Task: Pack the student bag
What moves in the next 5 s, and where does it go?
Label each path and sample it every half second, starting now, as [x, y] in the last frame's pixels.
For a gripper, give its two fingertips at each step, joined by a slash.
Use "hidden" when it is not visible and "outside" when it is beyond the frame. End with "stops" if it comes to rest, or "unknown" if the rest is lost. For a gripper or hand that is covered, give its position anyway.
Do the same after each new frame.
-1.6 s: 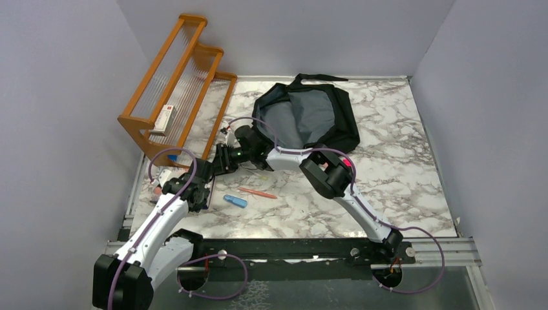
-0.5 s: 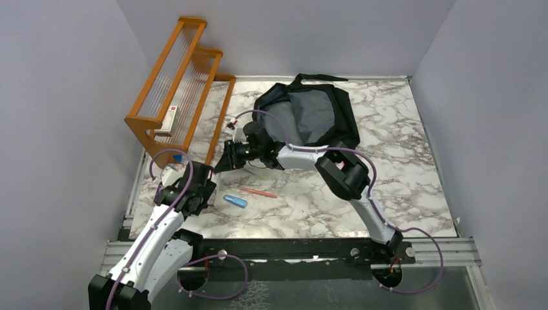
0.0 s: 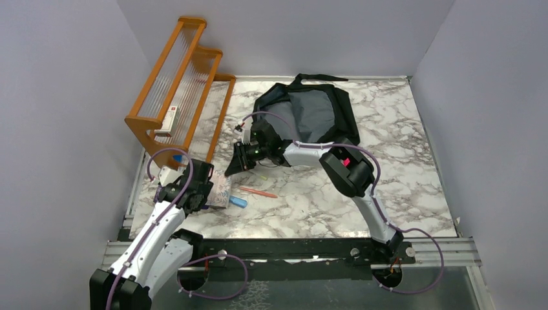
floral pink book: [205, 190] [205, 190] [205, 190] [205, 190] [207, 187] [222, 174] [250, 148] [279, 121] [290, 113] [291, 118] [292, 122]
robot's left gripper: [201, 198]/[207, 186] [202, 194]/[205, 188] [203, 192]/[206, 186] [203, 192]/[206, 186] [202, 187]/[206, 181] [193, 150]/[208, 133] [224, 109]/[245, 103] [244, 83]/[259, 88] [255, 101]/[263, 113] [268, 115]/[269, 127] [276, 124]/[276, 128]
robot's right gripper: [226, 175]/[228, 174] [224, 175]/[230, 174] [224, 178]/[232, 177] [223, 179]/[229, 180] [225, 179]/[226, 180] [243, 165]/[245, 165] [299, 117]/[301, 117] [319, 110]/[320, 109] [320, 113]/[320, 111] [323, 119]/[322, 116] [323, 119]/[322, 117]

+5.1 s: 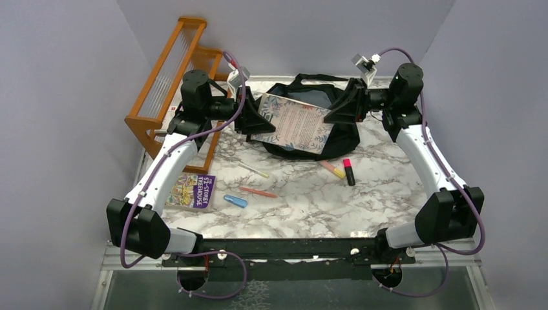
floral pink book: [292, 123] [275, 118] [258, 112] [241, 107] [234, 109] [233, 111] [246, 111] [260, 110] [270, 110] [281, 112] [290, 116]
black backpack: [305, 120] [305, 120] [305, 120] [305, 120] [305, 120] [305, 120] [301, 120] [298, 120] [297, 120] [294, 119] [292, 119]
robot's left gripper: [277, 123]/[277, 128] [279, 121]/[279, 124] [254, 108]/[257, 109] [235, 111]/[239, 110] [226, 113]/[230, 112] [226, 114]/[231, 113] [236, 114]/[239, 113] [257, 115]/[260, 113] [263, 114]/[266, 111] [275, 116]/[277, 113] [292, 114]/[294, 111]
robot's right gripper: [323, 118]/[322, 115] [321, 114]/[321, 108] [324, 96]/[335, 92] [285, 112]/[300, 105] [293, 123]/[309, 113] [298, 123]/[305, 118] [301, 117]/[301, 117] [302, 112]/[302, 112] [301, 107]/[301, 107] [297, 106]/[297, 106] [295, 105]/[295, 105]

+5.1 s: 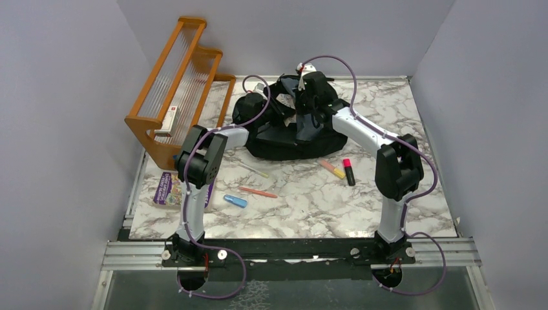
robot's left gripper: [294, 113]/[296, 111] [295, 119]/[302, 111] [285, 120]/[299, 110] [268, 103]/[286, 93] [213, 133]/[235, 120] [198, 177]/[218, 160] [178, 182]/[197, 164] [157, 182]/[176, 163] [162, 181]/[181, 165] [156, 192]/[173, 173] [152, 197]/[165, 176]
robot's right gripper: [295, 105]/[295, 105] [295, 105]/[295, 105] [296, 103]/[296, 103] [298, 103]/[298, 103] [299, 107]/[299, 107] [296, 112]/[307, 110] [300, 107]/[314, 105] [288, 119]/[301, 116] [282, 129]/[295, 125] stops

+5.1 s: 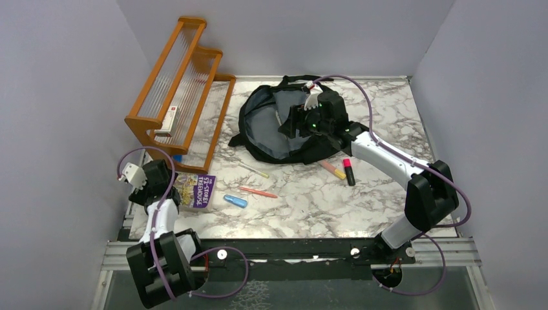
purple book: [184, 191] [201, 191] [217, 192] [231, 192] [231, 192] [231, 192] [233, 190] [239, 187] [244, 184] [247, 182] [249, 184]
blue highlighter: [235, 201] [239, 202] [253, 206] [263, 206] [263, 206] [263, 206] [264, 206] [268, 206] stops
orange pen: [258, 193] [259, 193] [265, 194] [277, 198] stops
robot's left gripper: [153, 196]/[165, 175] [169, 194]/[177, 173] [187, 190]/[195, 170] [205, 189]/[215, 171] [197, 193]/[210, 173] [212, 205]/[224, 184] [222, 209]/[233, 190] [228, 202]/[231, 195] [232, 195]/[233, 194] stops
robot's right gripper: [279, 129]/[291, 126] [278, 129]/[291, 126] [263, 150]/[275, 146] [258, 166]/[269, 161] [246, 162]/[254, 155] [238, 170]/[242, 162] [235, 182]/[238, 175] [238, 180]/[243, 173] [242, 178]/[248, 171] [249, 171]/[251, 170] [250, 169]/[251, 168]

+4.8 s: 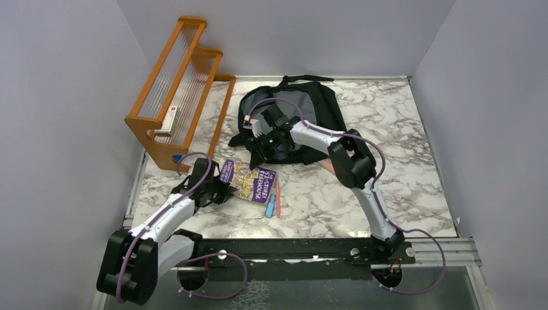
purple book: [247, 182] [251, 185] [254, 187] [259, 183] [261, 182] [264, 182] [264, 181] [267, 154] [281, 123] [283, 128] [280, 139]
orange pen: [277, 198] [281, 199] [295, 202] stops
robot's left gripper: [235, 194]/[236, 193] [233, 195]/[240, 183] [229, 197]/[238, 182] [237, 193]/[245, 181] [243, 192]/[246, 187] [246, 190]/[248, 186] [247, 189]/[249, 185] [225, 174]/[238, 162] [227, 105]/[250, 107] [253, 97]/[261, 112] [264, 122]/[265, 133]
robot's right gripper: [249, 170]/[251, 169] [253, 169]/[254, 169] [253, 172]/[253, 172] [264, 173]/[269, 171] [274, 175]/[286, 172] [274, 178]/[284, 176] [275, 182]/[277, 183] [276, 164]/[279, 163] [298, 123]/[301, 121] [294, 137]/[295, 135] [294, 144]/[294, 141]

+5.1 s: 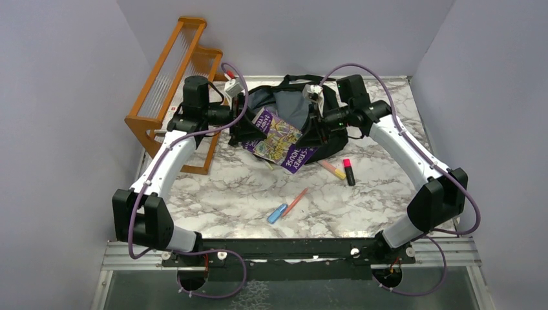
purple book: [280, 140] [281, 140] [268, 127] [244, 109] [233, 106] [233, 109] [236, 110] [253, 114] [269, 113] [280, 106] [288, 103]
robot's left gripper: [267, 125]/[268, 135] [274, 134]/[274, 137] [263, 123]/[265, 125] [234, 105]/[238, 105] [226, 102]/[230, 102] [227, 108]/[230, 108] [228, 108]/[232, 107] [243, 111]/[246, 109] [261, 112]/[263, 110] [275, 103]/[277, 101] [290, 103]/[292, 101]
robot's right gripper: [295, 145]/[295, 141] [296, 144]/[296, 140] [302, 123]/[312, 115] [289, 117]/[303, 111] [270, 124]/[285, 115] [281, 129]/[292, 120] [288, 123]/[288, 123] [293, 112]/[293, 112] [290, 108]/[290, 108] stops

